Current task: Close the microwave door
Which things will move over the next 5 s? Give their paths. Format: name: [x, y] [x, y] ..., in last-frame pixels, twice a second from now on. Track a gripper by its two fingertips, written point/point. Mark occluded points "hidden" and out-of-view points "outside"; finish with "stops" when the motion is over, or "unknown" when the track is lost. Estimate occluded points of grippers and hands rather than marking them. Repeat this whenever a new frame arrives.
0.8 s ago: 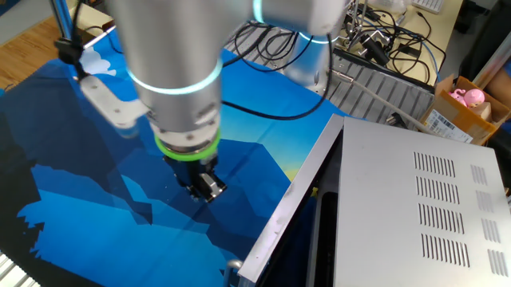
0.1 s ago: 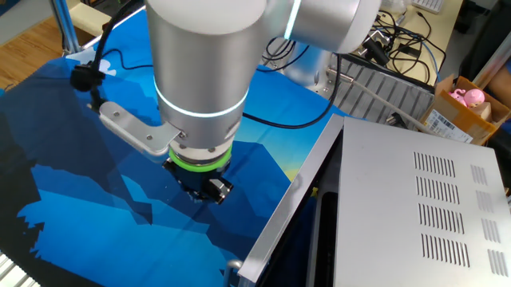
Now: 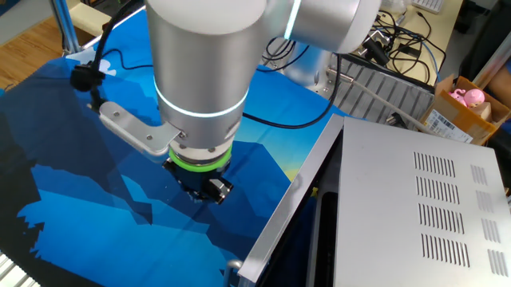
silver microwave door: [287, 210] [287, 210] [287, 210] [298, 214] [308, 217] [311, 218] [311, 218] [314, 219] [317, 220] [321, 221] [323, 221]
black robot gripper: [196, 199]/[202, 202] [207, 207]/[212, 210] [222, 219]/[227, 222] [248, 235]/[253, 239] [264, 242]/[270, 246] [269, 246]/[274, 250] [269, 246]/[274, 250] [271, 248]/[277, 252] [278, 250]/[284, 254] [287, 252]/[293, 256] [290, 257]/[296, 261]

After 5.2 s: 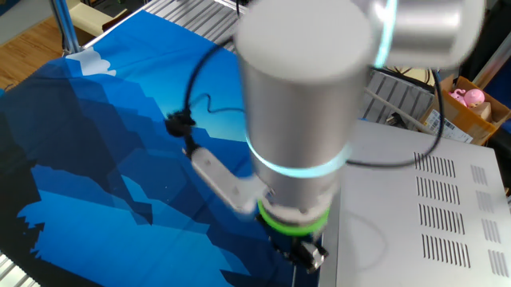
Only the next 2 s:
black robot gripper: [291, 261]/[296, 265] [263, 267]/[269, 271] [240, 228]/[245, 231] [239, 218]/[244, 222] [239, 218]/[245, 221]

